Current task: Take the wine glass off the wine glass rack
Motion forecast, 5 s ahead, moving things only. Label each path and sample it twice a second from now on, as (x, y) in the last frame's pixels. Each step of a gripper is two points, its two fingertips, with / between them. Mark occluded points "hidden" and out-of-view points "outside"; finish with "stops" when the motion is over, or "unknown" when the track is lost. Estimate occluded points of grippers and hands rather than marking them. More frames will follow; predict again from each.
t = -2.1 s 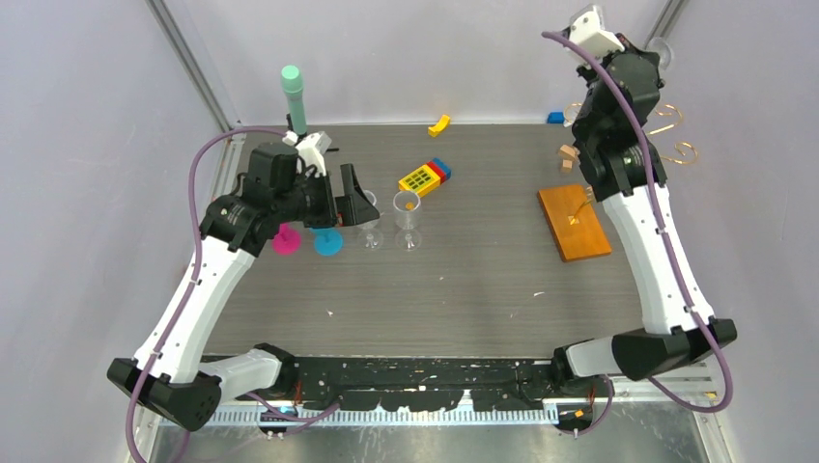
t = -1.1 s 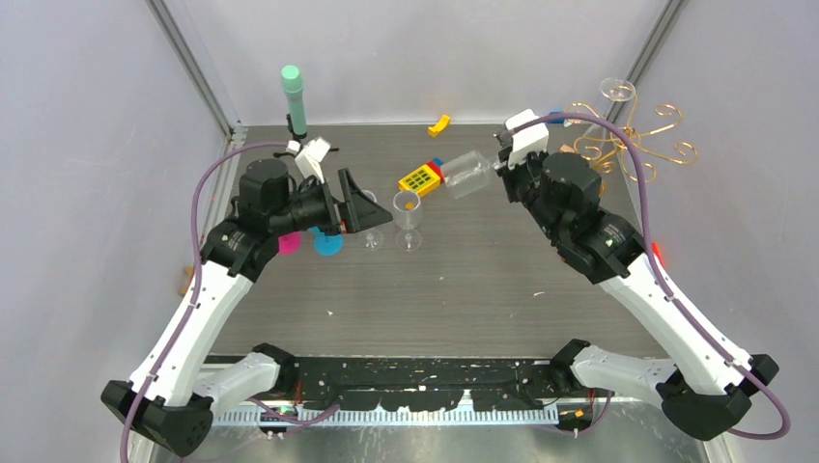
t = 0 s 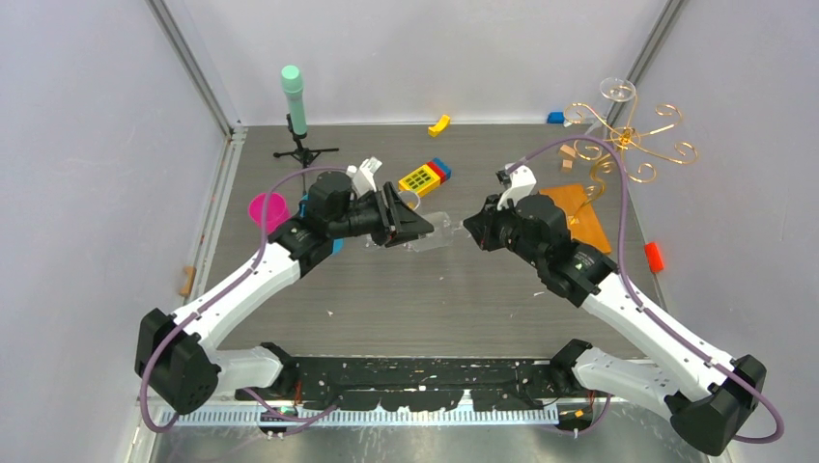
short clear wine glass: (430, 231) (421, 248) (338, 268) (319, 274) stops
robot's left gripper: (425, 233)/(432, 227) (418, 245)/(419, 244) (349, 268)/(350, 268) (325, 271)/(326, 270) (320, 274)/(328, 273) (306, 256)/(336, 251) (295, 237)/(336, 235) (312, 244)/(350, 243) stops
robot's right gripper: (467, 222)/(468, 222) (462, 225)/(480, 222) (484, 232)/(507, 231) (490, 236)/(514, 237) (496, 230)/(521, 232) (500, 212)/(527, 214) (560, 123)/(598, 125) (600, 97)/(622, 95) (596, 93)/(616, 85) (605, 91)/(620, 83) (614, 84)/(614, 84)

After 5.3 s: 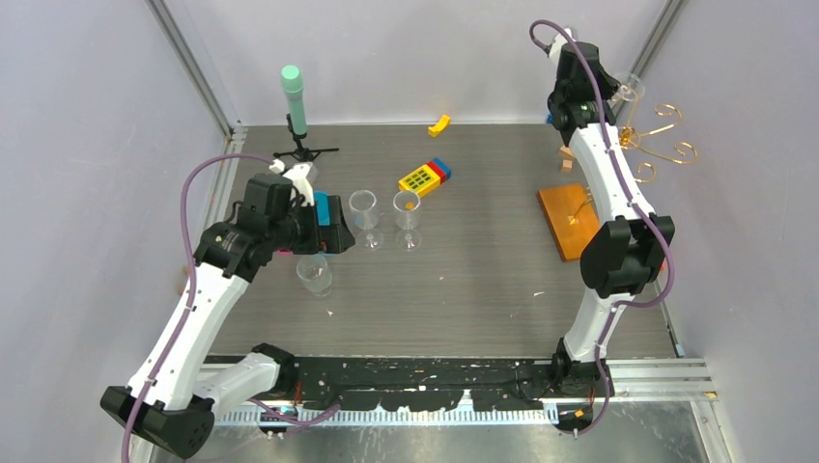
tall clear flute glass: (603, 106) (604, 106) (606, 106) (585, 103) (533, 115) (496, 151) (463, 228) (424, 270) (411, 280) (404, 242) (386, 179)
robot's left gripper: (315, 240)/(353, 239) (316, 239)/(353, 238) (316, 239)/(353, 238) (316, 238)/(353, 238) (315, 238)/(353, 238) (341, 230)/(372, 232) (384, 210)/(403, 212) (427, 240)/(440, 240) (444, 257)/(444, 257) (434, 213)/(435, 213) (376, 134)/(377, 133)
robot's right gripper: (618, 84)/(618, 84) (634, 81)/(634, 81) (625, 84)/(625, 84) (599, 79)/(599, 79) (538, 75)/(538, 75) (541, 111)/(541, 111) (498, 192)/(498, 192) (459, 224)/(459, 224) (449, 224)/(449, 224) (442, 215)/(465, 198) (438, 192)/(450, 193)

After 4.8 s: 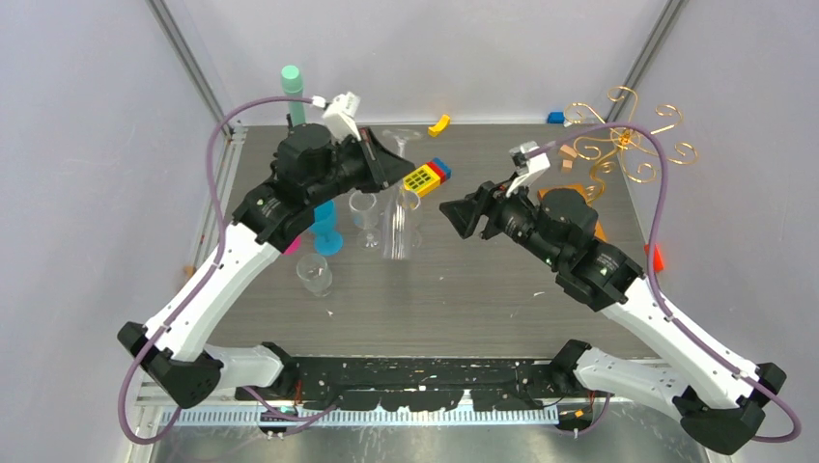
tall clear flute glass: (399, 200) (377, 161) (371, 141) (371, 144) (377, 146) (433, 130) (485, 200) (448, 243) (378, 259) (366, 257) (366, 253)
robot's left gripper: (410, 165)/(411, 165) (359, 118)/(360, 116) (346, 101)/(347, 100) (344, 108)/(345, 107) (341, 126)/(356, 108) (328, 171)/(364, 174) (302, 200)/(344, 209) (276, 211)/(322, 216) (234, 225)/(283, 226) (227, 233)/(276, 235) (223, 236)/(273, 237)
robot's right gripper: (442, 205)/(464, 196) (429, 180)/(432, 186) (412, 179)/(411, 185) (400, 175)/(400, 176) (409, 171)/(409, 171) (451, 159)/(451, 159) (505, 221)/(505, 221) (451, 276)/(451, 276) (387, 273)/(387, 272) (371, 268)/(373, 266) (364, 269)/(372, 260)

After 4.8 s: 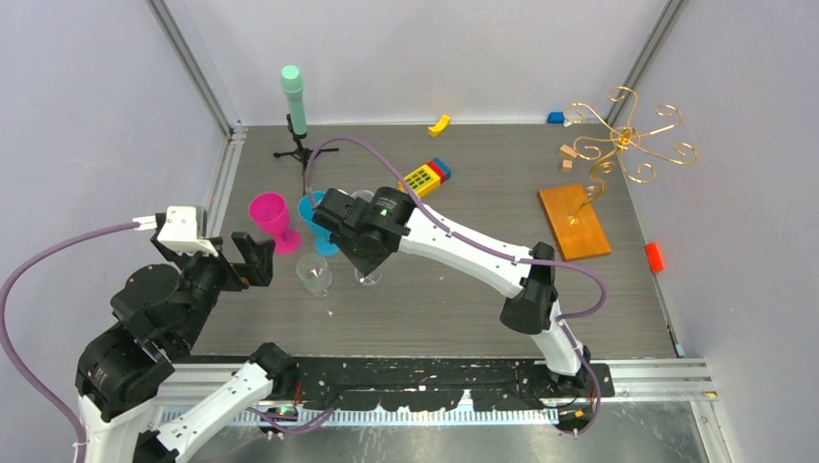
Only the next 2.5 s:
robot's left gripper: (224, 236)/(274, 237) (223, 236)/(273, 237) (223, 237)/(273, 238) (222, 237)/(272, 238) (218, 244)/(268, 243) (214, 258)/(263, 253)
robot's right gripper: (367, 269)/(373, 263) (359, 267)/(369, 256) (367, 258)/(368, 257) (365, 267)/(367, 265) (351, 265)/(365, 250) (405, 225)/(437, 202)

